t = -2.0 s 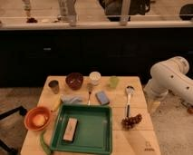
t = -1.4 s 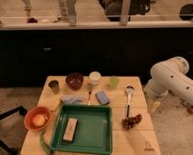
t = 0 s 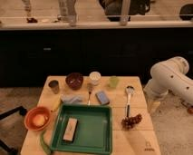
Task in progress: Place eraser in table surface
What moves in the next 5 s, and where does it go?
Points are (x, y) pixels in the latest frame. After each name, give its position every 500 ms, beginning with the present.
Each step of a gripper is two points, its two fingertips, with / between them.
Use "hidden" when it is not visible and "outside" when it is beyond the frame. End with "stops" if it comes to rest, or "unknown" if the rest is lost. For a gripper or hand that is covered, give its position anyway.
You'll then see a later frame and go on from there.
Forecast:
robot's right gripper: (149, 113)/(143, 91) (149, 113)/(143, 91) (149, 113)/(143, 91) (149, 113)/(143, 91) (149, 113)/(143, 91) (149, 113)/(143, 91) (149, 113)/(143, 91) (149, 113)/(143, 91) (149, 113)/(143, 91) (149, 113)/(143, 91) (148, 117)/(138, 95)

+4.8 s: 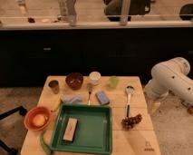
robot's right gripper: (148, 114)/(142, 92) (146, 122)/(132, 100) (138, 129)/(120, 110) (132, 135)/(111, 118) (124, 138)/(103, 123) (118, 139)/(96, 125) (118, 139)/(96, 125) (116, 139)/(94, 126) (101, 138)/(78, 129) (93, 137)/(71, 131) (86, 139)/(63, 135)

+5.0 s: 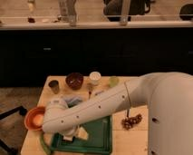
wooden-backed eraser: (71, 130) (71, 130) (71, 130) (71, 130) (71, 130) (71, 130) (72, 130) (73, 131) (74, 130) (76, 128) (83, 127)
robot's right gripper: (86, 139)/(63, 135) (79, 139)/(56, 136) (77, 136)/(55, 135) (79, 133)/(58, 132) (81, 134)/(60, 132) (82, 134)/(61, 131) (78, 135)/(63, 133) (73, 134)/(69, 134) (74, 133)/(70, 132) (75, 131)/(71, 130) (83, 129)/(78, 128)

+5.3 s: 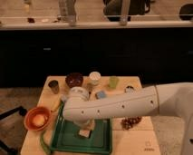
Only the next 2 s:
wooden-backed eraser: (87, 126) (93, 127) (97, 127) (99, 127) (106, 128)
robot's right gripper: (88, 128)/(84, 127) (96, 129)/(92, 127) (96, 129)/(92, 127) (99, 128)/(95, 127) (109, 129)/(105, 127)

